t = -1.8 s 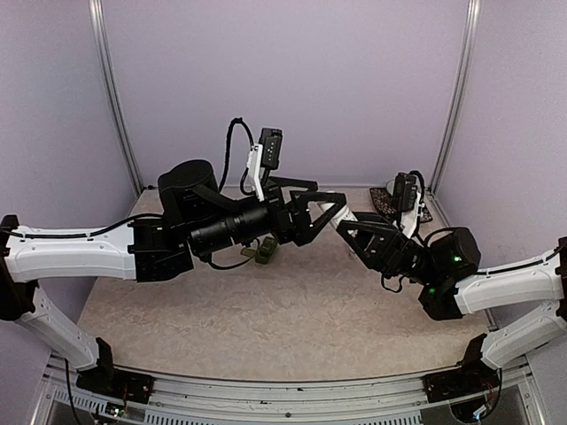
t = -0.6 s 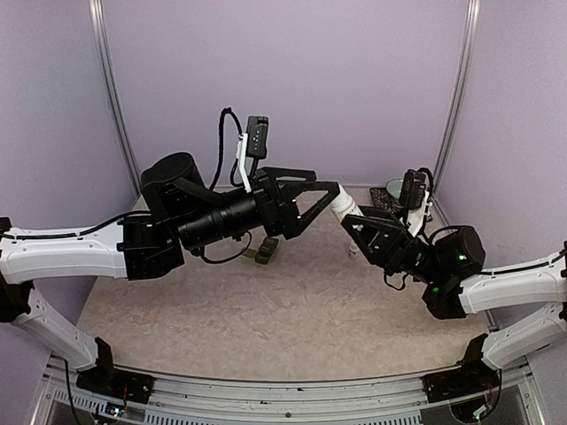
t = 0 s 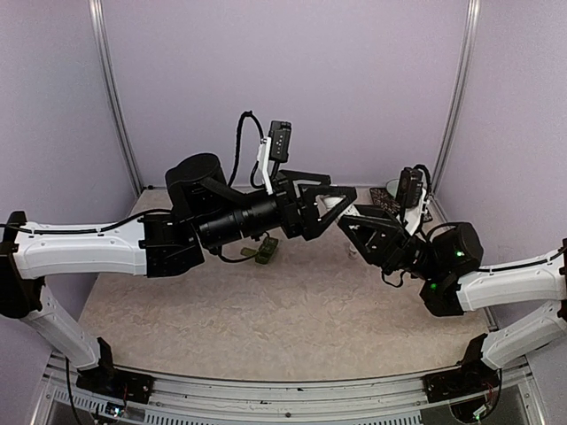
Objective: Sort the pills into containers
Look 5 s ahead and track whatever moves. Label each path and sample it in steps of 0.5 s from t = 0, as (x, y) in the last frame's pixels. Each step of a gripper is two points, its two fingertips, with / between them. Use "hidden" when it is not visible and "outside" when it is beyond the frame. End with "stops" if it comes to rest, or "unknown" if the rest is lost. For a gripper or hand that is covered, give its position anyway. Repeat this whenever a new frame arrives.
white pill bottle: (344, 211) (349, 205) (367, 196) (353, 206) (341, 214) (344, 212) (349, 209) (363, 200) (362, 198) (352, 204) (345, 210)
robot's left gripper: (329, 180)/(354, 193) (324, 184)/(348, 197) (305, 184)/(329, 195) (331, 172)/(353, 191) (332, 169)/(358, 184) (329, 171)/(354, 185) (322, 176)/(345, 190) (316, 181)/(337, 196) (310, 185)/(331, 199) (325, 172)/(343, 183) (337, 180)/(348, 188)
robot's right gripper: (341, 218)/(336, 209) (347, 216)/(342, 207) (367, 208)/(361, 197) (346, 215)/(342, 206) (340, 225)/(335, 215) (343, 223)/(338, 213) (348, 219)/(343, 209) (356, 213)/(351, 204) (367, 208)/(362, 197) (342, 219)/(340, 209) (342, 219)/(340, 209)

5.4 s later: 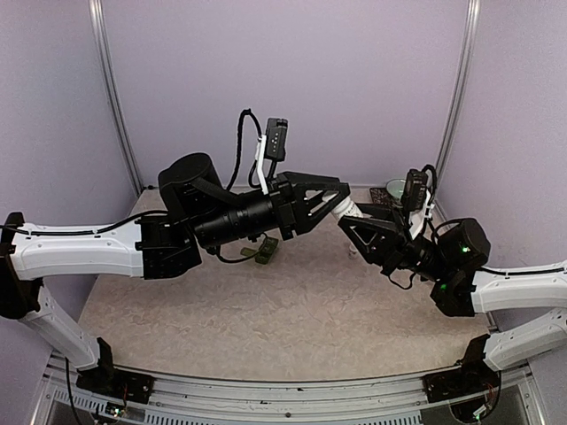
white pill bottle: (345, 209) (344, 209) (343, 212) (336, 215) (313, 216) (274, 217) (230, 231) hidden hidden (209, 259) (209, 259)
robot's left gripper: (339, 183)/(348, 189) (340, 183)/(346, 187) (340, 188)/(345, 195) (336, 191)/(341, 199) (321, 192)/(327, 199) (278, 180)/(286, 184) (213, 212)/(223, 212) (197, 239)/(206, 238) (200, 245)/(209, 243) (198, 243)/(212, 241) (196, 230)/(222, 224)
robot's right gripper: (341, 218)/(340, 208) (342, 217)/(340, 206) (344, 221)/(339, 212) (343, 221)/(333, 217) (330, 220)/(316, 224) (335, 218)/(320, 221) (339, 219)/(341, 214) (340, 221)/(344, 215) (342, 220)/(347, 213) (341, 221)/(345, 214) (325, 229)/(334, 222)

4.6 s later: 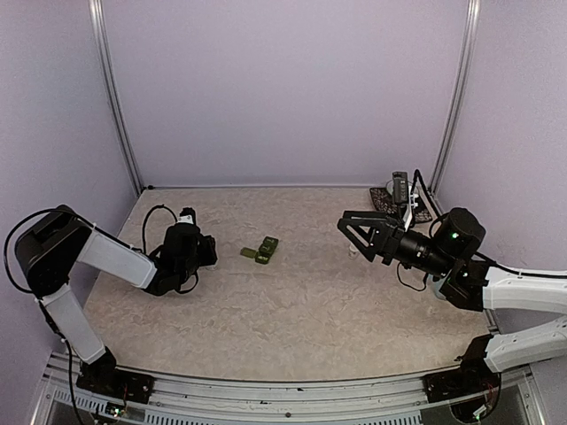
green pill organizer: (264, 251) (264, 251) (264, 251) (264, 251) (264, 252) (267, 256) (274, 265) (281, 276) (285, 280) stops
robot's left gripper: (197, 243)/(214, 240) (203, 230)/(233, 224) (241, 223)/(270, 217) (253, 234)/(280, 232) (263, 241)/(285, 241) (272, 245)/(291, 247) (286, 260)/(304, 264) (295, 269)/(313, 275) (291, 258)/(312, 264) (260, 253)/(284, 254) (256, 259)/(281, 259)
robot's right gripper: (340, 221)/(345, 214) (313, 226)/(326, 217) (301, 232)/(320, 225) (313, 228)/(332, 218) (328, 225)/(346, 213) (328, 229)/(346, 217) (326, 235)/(341, 220) (326, 239)/(341, 223) (326, 246)/(341, 229) (311, 266)/(326, 252) (297, 270)/(308, 249)

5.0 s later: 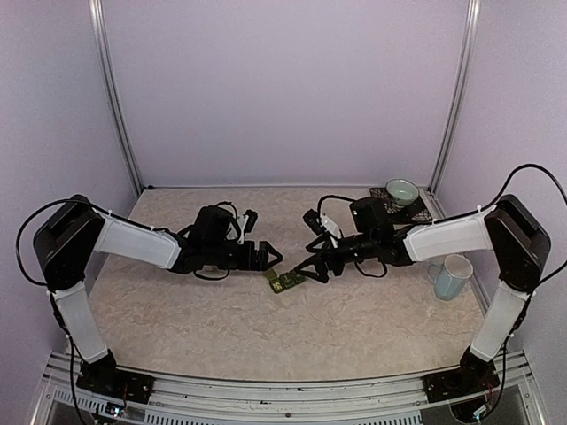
robot's left gripper: (256, 259)/(281, 258) (255, 264)/(279, 263) (256, 263)/(280, 262) (257, 263)/(280, 262) (255, 265)/(279, 264) (254, 265)/(278, 264) (254, 265)/(278, 264) (255, 264)/(278, 263) (265, 261)/(285, 259) stops
robot's right gripper: (297, 270)/(309, 250) (300, 283)/(301, 256) (299, 294)/(299, 268) (295, 297)/(294, 270) (293, 302)/(292, 278) (291, 299)/(289, 278) (286, 295)/(285, 281) (288, 299)/(287, 288) (286, 296)/(284, 284) stops

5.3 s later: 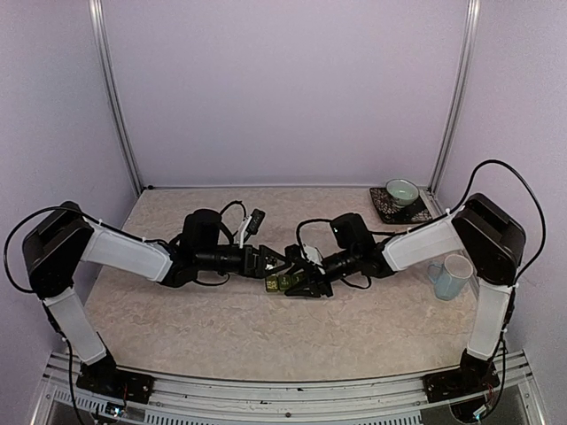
green pill organizer: (283, 281) (282, 275) (282, 270) (283, 265) (284, 260) (285, 255) (284, 250) stops
robot's left gripper: (276, 262)/(290, 264) (279, 262)/(291, 266) (276, 264)/(291, 268) (265, 255)/(284, 253) (259, 253)/(282, 245) (264, 256)/(284, 247) (269, 254)/(283, 247) (273, 247)/(281, 242) stops
robot's right gripper: (286, 293)/(285, 280) (285, 285)/(284, 273) (285, 280)/(286, 268) (289, 274)/(291, 262) (288, 267)/(290, 254) (288, 267)/(290, 253) (286, 262)/(289, 248) (284, 258)/(287, 245) stops

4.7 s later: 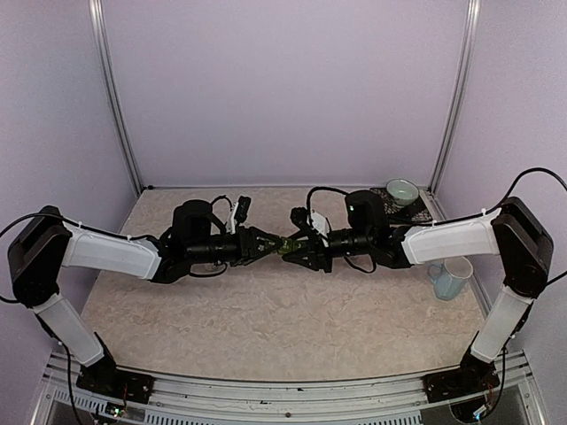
robot's right gripper: (284, 257)/(286, 244) (283, 261)/(288, 239) (290, 270)/(295, 248) (287, 266)/(293, 243) (288, 261)/(291, 246) (286, 260)/(290, 246) (285, 262)/(290, 246) (277, 264)/(282, 243) stops

